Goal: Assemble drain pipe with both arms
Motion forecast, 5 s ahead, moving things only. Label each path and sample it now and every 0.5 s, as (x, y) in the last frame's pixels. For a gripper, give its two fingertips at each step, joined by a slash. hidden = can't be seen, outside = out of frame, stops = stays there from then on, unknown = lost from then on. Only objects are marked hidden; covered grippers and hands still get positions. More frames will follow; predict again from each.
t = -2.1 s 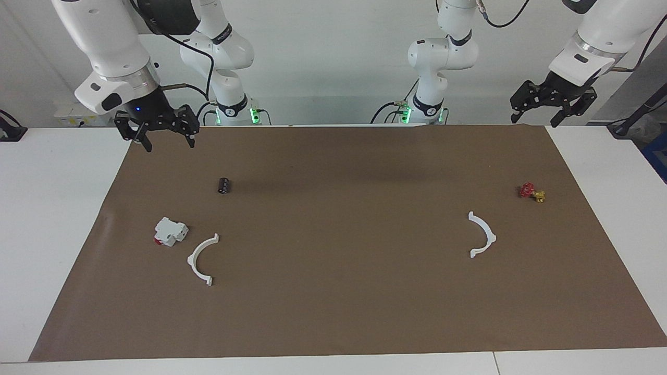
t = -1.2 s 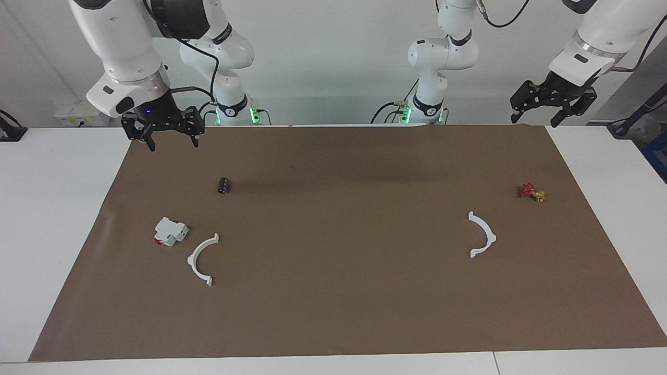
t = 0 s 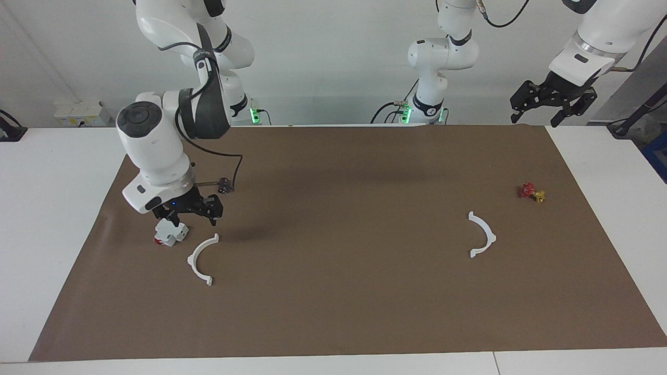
white half-ring pipe clamp: (201, 258) (201, 258) (201, 258) (201, 258) (201, 258) (203, 259) (208, 258) (247, 245) (301, 233) (335, 227) (350, 227)
robot's right gripper: (178, 224)/(212, 223) (181, 251)/(210, 251) (183, 257)/(206, 260) (183, 257)/(205, 260) (185, 256)/(202, 259) (190, 256)/(201, 259) (196, 256)/(202, 257) (240, 241)/(246, 242) (288, 233)/(294, 233) (330, 227)/(336, 227) (339, 228)/(345, 229)

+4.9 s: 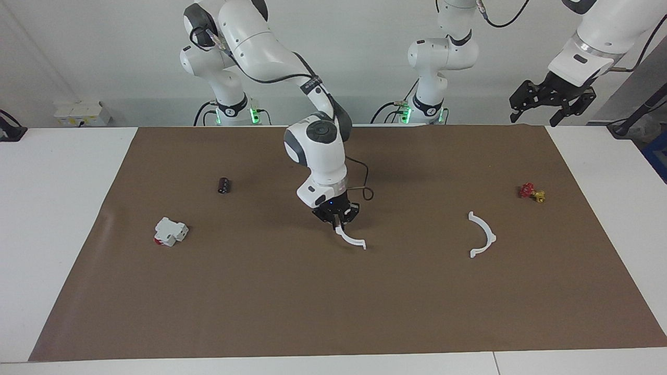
white half-ring pipe clamp: (484, 234) (484, 234) (484, 234) (484, 234) (484, 234) (484, 234) (481, 235) (470, 239) (431, 238) (394, 236) (382, 236)
robot's left gripper: (515, 119)/(553, 122) (510, 140)/(546, 143) (500, 186)/(534, 188) (491, 229)/(523, 231) (487, 241)/(512, 242) (484, 239)/(507, 240) (490, 237)/(496, 237) (482, 240)/(489, 241) (434, 241)/(440, 241) (399, 237)/(405, 237) (387, 238)/(393, 238)
robot's right gripper: (336, 229)/(342, 229) (339, 230)/(345, 231) (334, 231)/(344, 233) (329, 230)/(350, 233) (310, 226)/(338, 230) (253, 208)/(285, 211) (208, 183)/(243, 186) (185, 156)/(221, 157) (161, 150)/(197, 150) stops

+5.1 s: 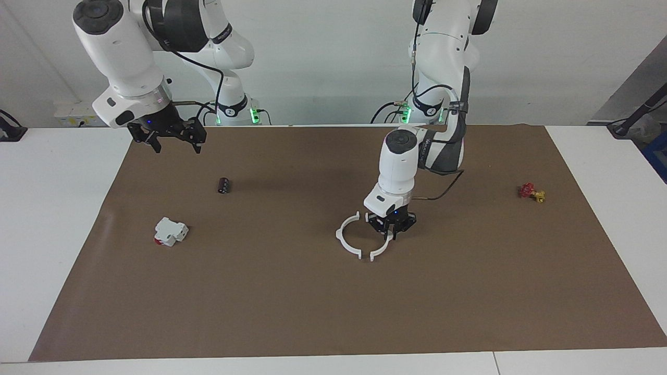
robot's left gripper: (387, 239)/(393, 239) (386, 241)/(393, 241) (382, 240)/(388, 240) (380, 240)/(387, 240) (380, 240)/(386, 240) (379, 239)/(385, 239) (379, 238)/(385, 238) (379, 237)/(385, 237) (379, 237)/(385, 237) (377, 237)/(385, 237) (365, 233)/(393, 234)
robot's right gripper: (159, 151)/(196, 151) (156, 153)/(194, 152) (151, 148)/(190, 148) (151, 132)/(190, 131) (148, 132)/(187, 131) stops

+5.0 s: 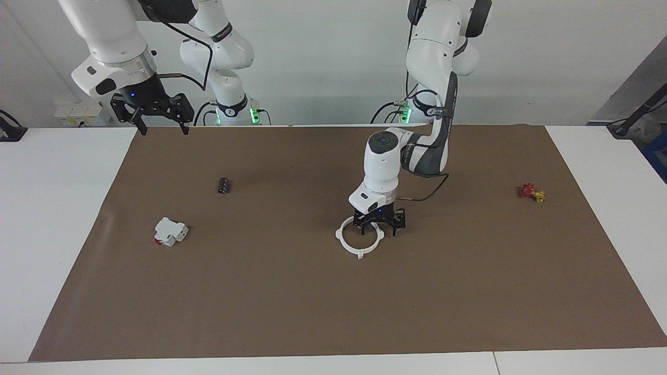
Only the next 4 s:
robot's left gripper: (365, 233)/(393, 234) (373, 231)/(402, 231) (382, 222)/(410, 219) (377, 221)/(404, 217) (377, 221)/(404, 218) (393, 208)/(421, 206) (453, 185)/(487, 184) (510, 147)/(549, 148) (513, 126)/(552, 127)

